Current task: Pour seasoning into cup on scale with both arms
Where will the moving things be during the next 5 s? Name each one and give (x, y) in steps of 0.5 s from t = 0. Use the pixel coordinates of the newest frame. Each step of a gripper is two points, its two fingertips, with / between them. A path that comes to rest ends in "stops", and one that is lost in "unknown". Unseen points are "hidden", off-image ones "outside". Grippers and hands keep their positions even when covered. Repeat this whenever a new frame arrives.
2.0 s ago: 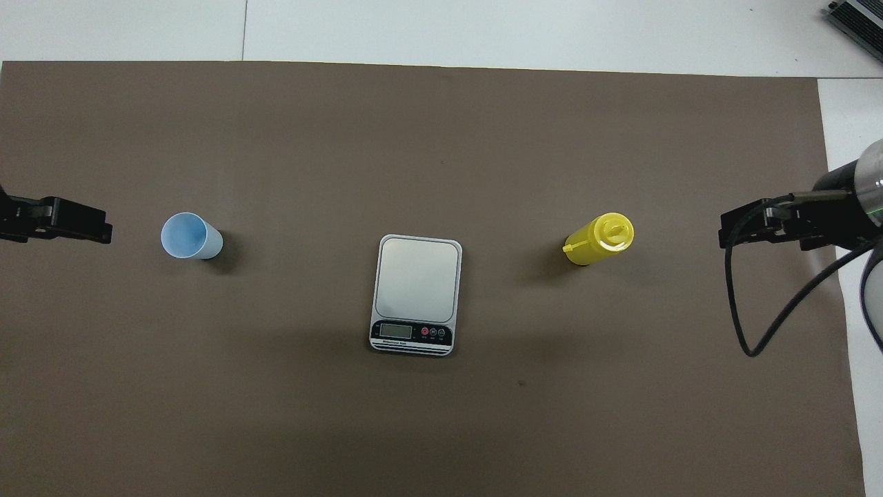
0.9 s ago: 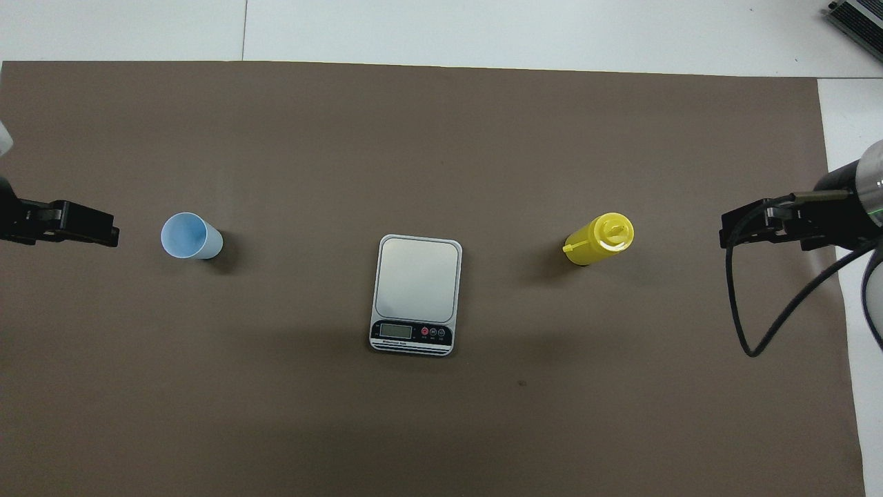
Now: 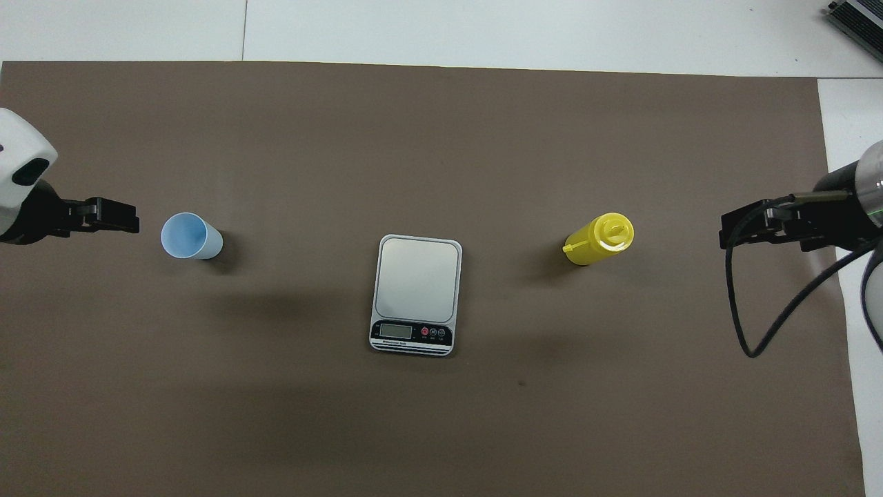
blue cup: (192, 236) (192, 236) (192, 236) (192, 236) (185, 225) (233, 222) (338, 245) (398, 263) (418, 269) stops
robot's left gripper: (130, 223)/(64, 228) (170, 228)/(116, 237) (190, 238)/(141, 250) (190, 244)/(166, 249) (170, 235)/(168, 235) (197, 220)/(195, 220) (331, 249)/(329, 249) (386, 263)/(384, 263) (399, 267)/(397, 267) (398, 272)/(395, 272) (407, 260)/(371, 261)
robot's right gripper: (803, 241)/(727, 239) (803, 241)/(726, 239) (803, 241)/(727, 240) (803, 241)/(727, 240) (803, 241)/(726, 240) (803, 242)/(726, 240) (803, 242)/(726, 240) (798, 237)/(722, 235) (774, 222)/(701, 228) (737, 213)/(682, 237) (713, 212)/(683, 253)

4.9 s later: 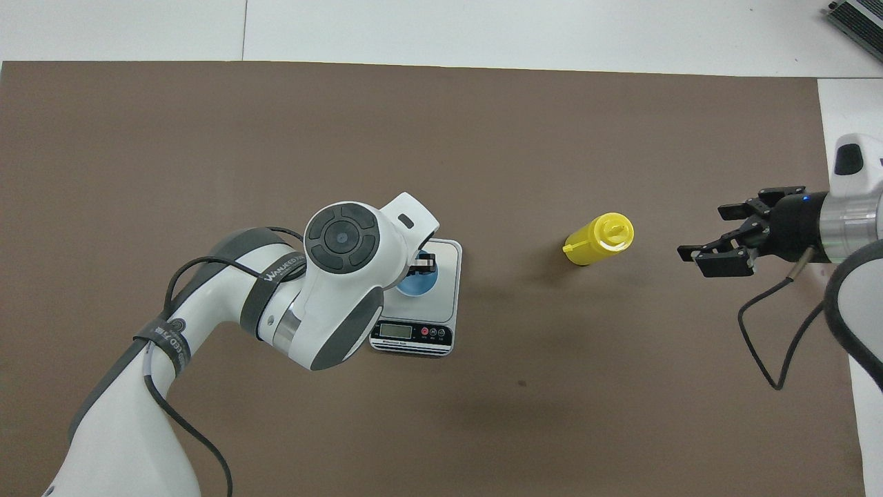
yellow squeeze bottle: (599, 239) (599, 239) (599, 239) (599, 239) (598, 236) (582, 230) (568, 222) (549, 219) (522, 226) (511, 224) (520, 210)
robot's left gripper: (408, 267)/(385, 267) (344, 225)/(285, 231) (208, 221)/(139, 219) (123, 225)/(50, 219) (118, 224)/(42, 217) (110, 225)/(34, 219) stops
robot's right gripper: (721, 213)/(683, 250) (688, 218)/(670, 260) (654, 234)/(644, 275) (609, 236)/(600, 276) (602, 217)/(588, 258) (589, 218)/(575, 260) (559, 216)/(550, 243) (545, 212)/(536, 240) (529, 218)/(521, 248) (538, 205)/(531, 237) (539, 190)/(537, 222)

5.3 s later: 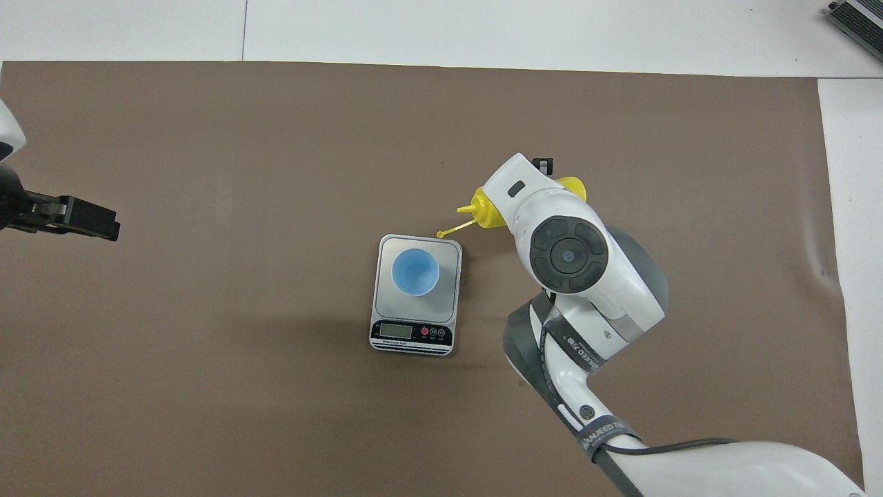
yellow squeeze bottle: (527, 202) (527, 194) (503, 199) (500, 204) (494, 209) (483, 219) (475, 230) (477, 223) (488, 204) (518, 184) (548, 173)
robot's right gripper: (536, 179)/(534, 211) (533, 170)/(538, 201) (505, 175)/(516, 204) (504, 177)/(516, 205) (501, 180)/(514, 206) (476, 195)/(493, 217) (471, 201)/(490, 222) (473, 199)/(492, 219) (482, 174)/(499, 198) (514, 153)/(521, 182) (561, 145)/(555, 179)

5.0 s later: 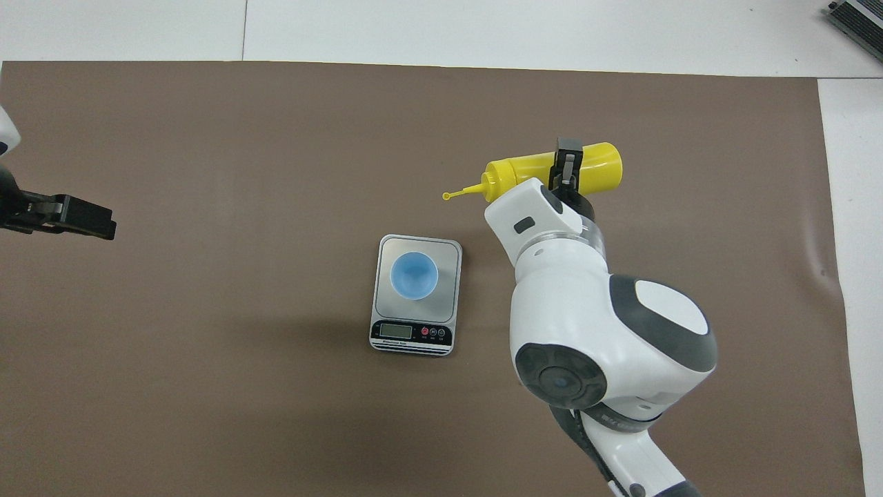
yellow squeeze bottle: (549, 173) (579, 177) (614, 176) (627, 182) (619, 196) (605, 208) (608, 214) (622, 217) stops
robot's right gripper: (563, 145)/(557, 179) (608, 160)/(591, 194) (627, 172)/(606, 203) (625, 181)/(609, 209) (609, 189)/(595, 215) (592, 197)/(579, 222) (606, 188)/(584, 229) (645, 188)/(625, 233) (669, 190)/(651, 238) (695, 184)/(674, 236) (706, 178)/(668, 228)

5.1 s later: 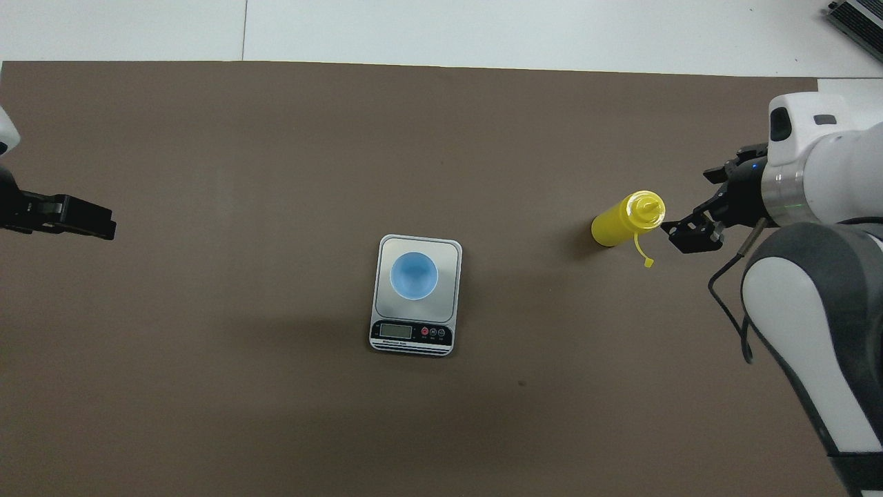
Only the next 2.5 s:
robot's right gripper: (712, 175)/(671, 223) (751, 188)/(686, 203) (776, 220)/(704, 220) (778, 229)/(707, 225) (783, 222)/(710, 217) (779, 229)/(706, 225)

